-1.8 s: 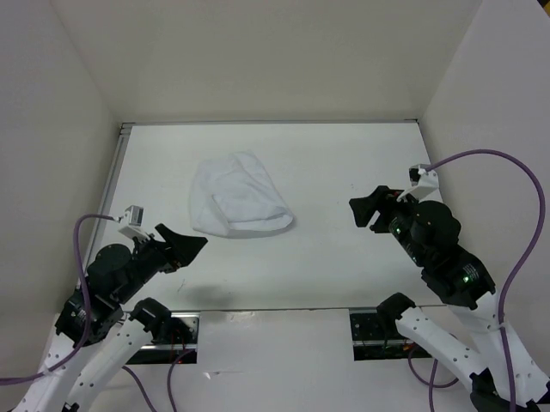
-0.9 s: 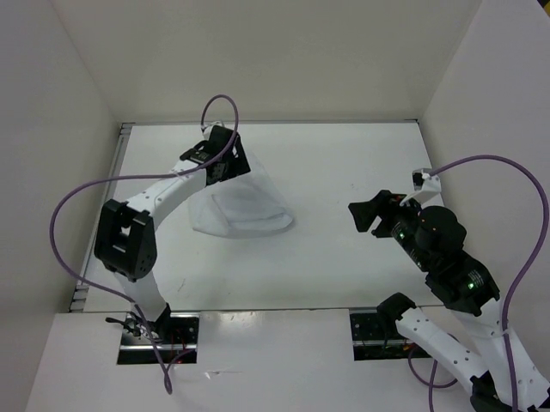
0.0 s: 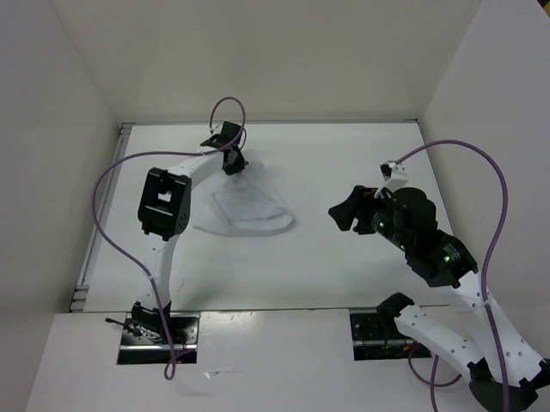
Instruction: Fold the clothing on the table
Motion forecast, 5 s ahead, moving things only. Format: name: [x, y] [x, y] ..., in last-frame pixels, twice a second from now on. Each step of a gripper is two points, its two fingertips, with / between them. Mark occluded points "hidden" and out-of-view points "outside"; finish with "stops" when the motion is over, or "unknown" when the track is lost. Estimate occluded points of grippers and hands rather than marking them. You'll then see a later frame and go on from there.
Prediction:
white cloth garment: [239, 197] [278, 199] [263, 211] [250, 222] [248, 226] [246, 229] [242, 233] [259, 229] [272, 225] [280, 176] [282, 192]
robot's left gripper: [240, 170]/[240, 170] [296, 168]/[296, 168] [253, 161]/[253, 161] [241, 191]/[241, 191] [235, 201]/[235, 201] [233, 204]/[233, 204] [231, 207]/[231, 207] [227, 218]/[227, 218] [230, 222]/[230, 222] [231, 141]/[231, 141] [235, 196]/[235, 196]
robot's right gripper: [330, 209]/[348, 209] [325, 211]/[342, 211] [333, 207]/[351, 208] [313, 217]/[329, 219] [290, 240]/[302, 244] [275, 251]/[286, 255] [274, 255]/[284, 259] [293, 217]/[293, 217] [318, 205]/[318, 205] [345, 142]/[345, 142] [332, 175]/[332, 175]

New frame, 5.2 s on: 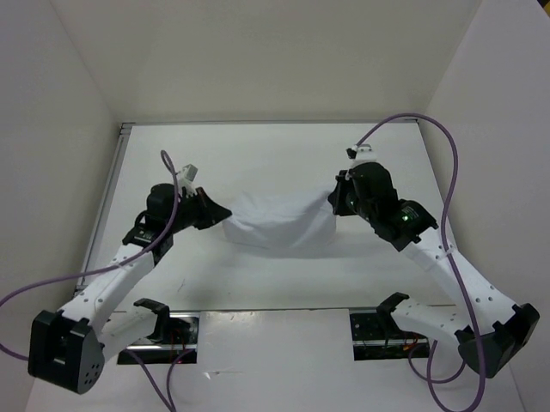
white cloth garment: [280, 221] [275, 234] [270, 246] [266, 254] [266, 254] [266, 254] [268, 252] [278, 242] [282, 237] stops
robot's left gripper: [230, 211]/[230, 211] [215, 243]/[215, 243] [201, 254]/[211, 244] [212, 228]/[224, 221] [212, 230]/[221, 225] [216, 243]/[219, 241] [223, 230]/[223, 230] [217, 222]/[222, 219] [231, 233]/[241, 228] [245, 225]/[253, 221] [248, 228]/[256, 226]
robot's right gripper: [331, 197]/[331, 197] [317, 221]/[317, 221] [313, 234]/[313, 234] [312, 236]/[312, 236] [312, 237]/[312, 237] [312, 239]/[312, 239] [312, 237]/[312, 237] [323, 212]/[323, 212] stops

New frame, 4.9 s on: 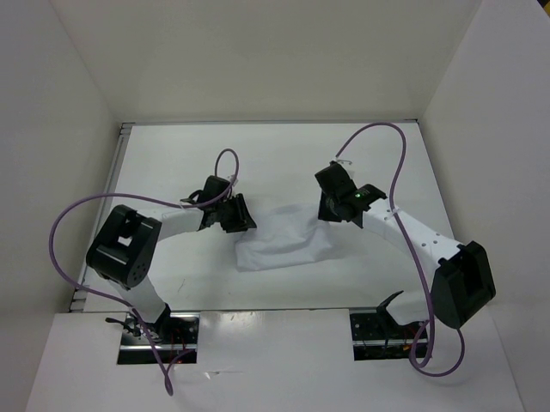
white cloth garment: [284, 238] [284, 238] [285, 239] [286, 239] [282, 209] [277, 167] [270, 214] [268, 219] [269, 196] [266, 211] [262, 242]
robot's left gripper: [248, 228]/[256, 226] [240, 228]/[248, 225] [244, 228]/[251, 226] [253, 230]/[253, 230] [239, 193]/[239, 193] [215, 140]/[215, 140] [202, 185]/[202, 185] [215, 183]/[215, 183] [211, 138]/[211, 138] [214, 215]/[214, 215] [211, 220]/[211, 220]
robot's right gripper: [325, 214]/[325, 214] [324, 215]/[324, 215] [324, 216]/[324, 216] [324, 216]/[324, 216] [328, 204]/[328, 204] [336, 135]/[336, 135] [345, 179]/[345, 179] [317, 189]/[317, 189] [321, 141]/[321, 141] [318, 221]/[318, 221] [317, 225]/[317, 225]

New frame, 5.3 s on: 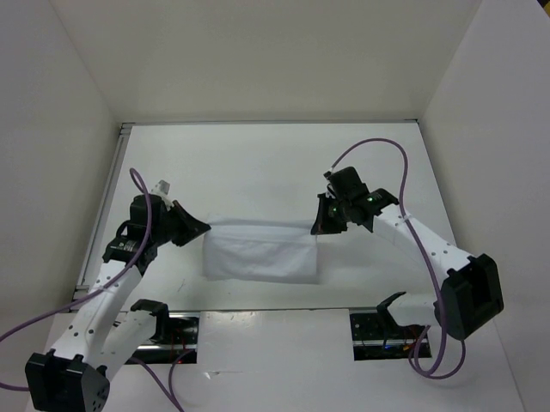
white cloth garment: [260, 251] [260, 257] [259, 257] [261, 255] [265, 252] [264, 253] [259, 254] [263, 247] [268, 235] [268, 232] [271, 230]
robot's left gripper: [208, 226]/[208, 226] [206, 241]/[206, 241] [204, 248]/[204, 248] [196, 253]/[206, 244] [193, 229]/[204, 220] [212, 237]/[213, 236] [223, 245]/[224, 244] [231, 254]/[231, 254] [244, 223]/[244, 223] [258, 230]/[258, 230] [264, 250]/[264, 250]
robot's right gripper: [314, 231]/[314, 231] [309, 233]/[309, 233] [304, 228]/[304, 228] [300, 224]/[303, 224] [311, 213]/[324, 215] [308, 241]/[319, 242] [301, 251]/[301, 251] [301, 241]/[301, 241] [304, 236]/[304, 236] [305, 231]/[305, 231] [305, 229]/[305, 229]

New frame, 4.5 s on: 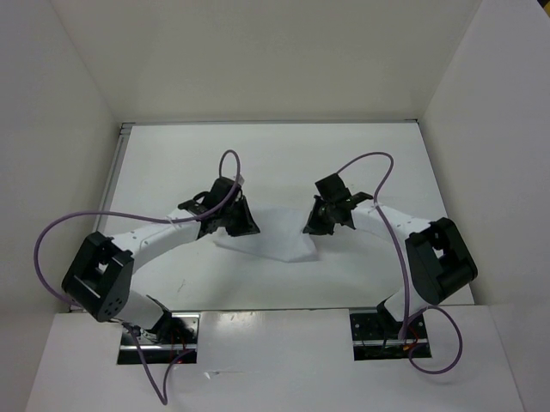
robot's left gripper: [258, 230]/[258, 230] [264, 250]/[264, 250] [277, 249]/[277, 249] [272, 249]/[275, 249] [232, 223]/[236, 222] [227, 238]/[229, 237] [241, 237]/[242, 237] [245, 241]/[247, 240] [244, 242]/[245, 242] [237, 239]/[238, 239] [229, 227]/[231, 226]
robot's right gripper: [305, 231]/[305, 231] [305, 229]/[305, 229] [300, 213]/[300, 213] [295, 211]/[295, 211] [297, 214]/[297, 214] [295, 211]/[295, 211] [284, 210]/[284, 210] [266, 217]/[266, 217] [254, 218]/[254, 218] [238, 221]/[246, 223] [245, 200]/[251, 201]

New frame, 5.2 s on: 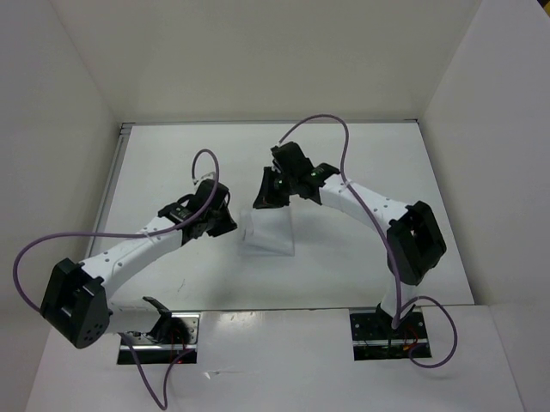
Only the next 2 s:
robot's left gripper: [233, 227]/[235, 226] [236, 218]/[238, 217] [230, 222]/[234, 220] [211, 234]/[228, 227] [208, 254]/[223, 246]
robot's right gripper: [254, 206]/[255, 206] [248, 241]/[248, 241] [244, 262]/[244, 262] [277, 220]/[289, 222] [321, 230]/[338, 232]

